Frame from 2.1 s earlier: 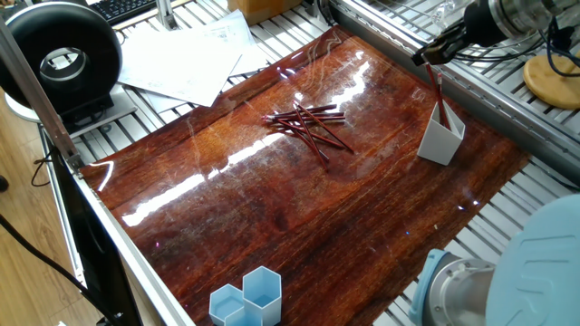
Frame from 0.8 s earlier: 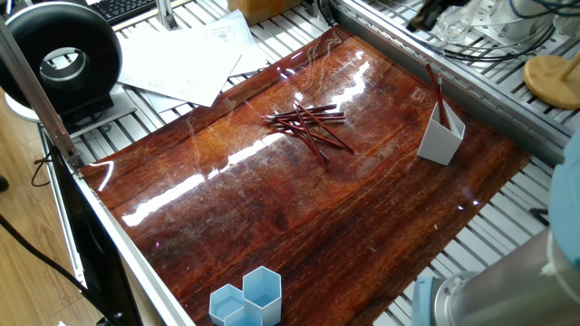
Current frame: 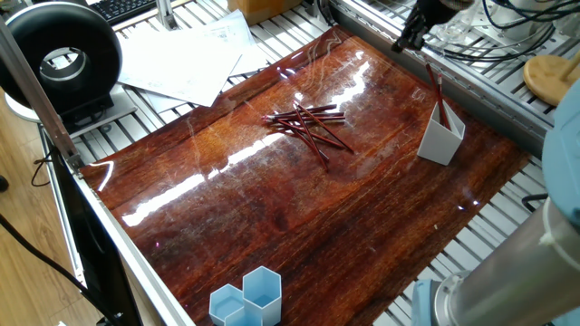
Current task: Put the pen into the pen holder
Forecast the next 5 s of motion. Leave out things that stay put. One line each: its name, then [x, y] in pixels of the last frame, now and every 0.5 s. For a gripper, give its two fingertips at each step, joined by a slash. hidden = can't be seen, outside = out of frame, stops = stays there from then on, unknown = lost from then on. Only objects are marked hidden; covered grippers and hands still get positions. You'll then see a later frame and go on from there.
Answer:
gripper: [394, 53]/[394, 53] [407, 56]/[407, 56] [426, 54]/[426, 54] [436, 62]/[437, 61] [445, 69]/[445, 69] [448, 70]/[448, 69] [444, 69]/[444, 69] [441, 56]/[441, 56] [420, 34]/[420, 34] [402, 45]/[402, 45] [409, 57]/[409, 56]

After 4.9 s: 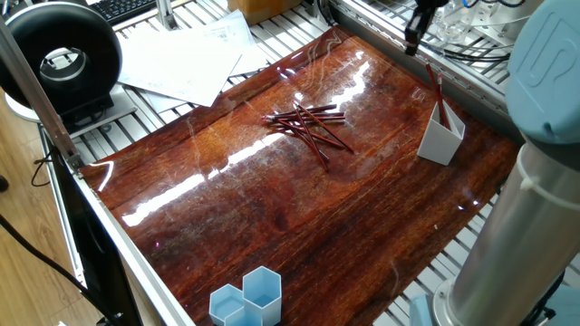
gripper: [408, 55]/[408, 55] [420, 63]/[421, 62] [428, 63]/[428, 63] [422, 59]/[422, 58] [415, 60]/[415, 60] [424, 63]/[424, 63] [431, 63]/[431, 63] [430, 66]/[430, 66] [431, 71]/[431, 71] [438, 76]/[438, 76] [436, 74]/[436, 74]

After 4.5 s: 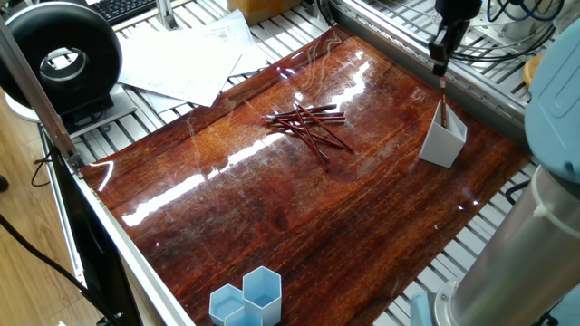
gripper: [436, 75]/[437, 75] [438, 76]/[439, 75] [417, 70]/[417, 70] [418, 73]/[418, 73] [443, 64]/[444, 64] [461, 77]/[461, 77] [459, 86]/[459, 86] [453, 86]/[453, 86] [464, 86]/[464, 86] [462, 96]/[462, 96] [446, 114]/[446, 114]

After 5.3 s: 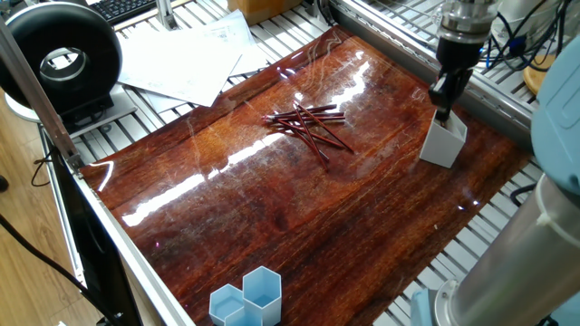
white pen holder: [444, 136] [437, 136] [435, 135] [436, 137] [436, 137] [435, 136] [435, 135] [425, 128] stops
gripper: [439, 120]/[440, 120] [431, 118]/[431, 118] [424, 108]/[424, 108] [431, 111]/[431, 111] [436, 125]/[436, 125] [432, 133]/[432, 133] [426, 123]/[427, 123] [424, 113]/[424, 113] [431, 110]/[431, 110] [430, 110]/[430, 109] [419, 101]/[420, 100]

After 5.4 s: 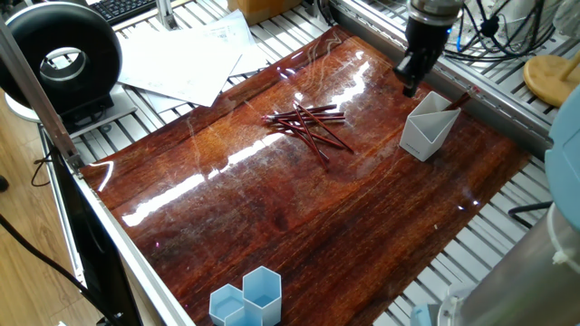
gripper: [407, 95]/[408, 95] [416, 86]/[416, 85] [416, 81]/[416, 80] [376, 99]/[382, 91] [341, 115]/[348, 109] [342, 114]/[352, 108] [332, 110]/[342, 104] [315, 108]/[324, 102] [311, 110]/[320, 106] [311, 118]/[320, 113] [318, 117]/[326, 113]

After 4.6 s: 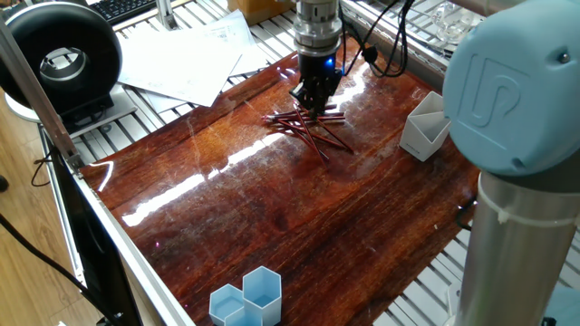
gripper: [312, 118]/[321, 114] [319, 118]/[327, 113] [335, 123]/[343, 118] [345, 125]/[353, 120] [345, 126]/[352, 122] [334, 128]/[343, 123] [324, 117]/[331, 112] [313, 110]/[320, 105] [307, 112]/[314, 108] [307, 116]/[314, 111] [309, 116]/[313, 114]

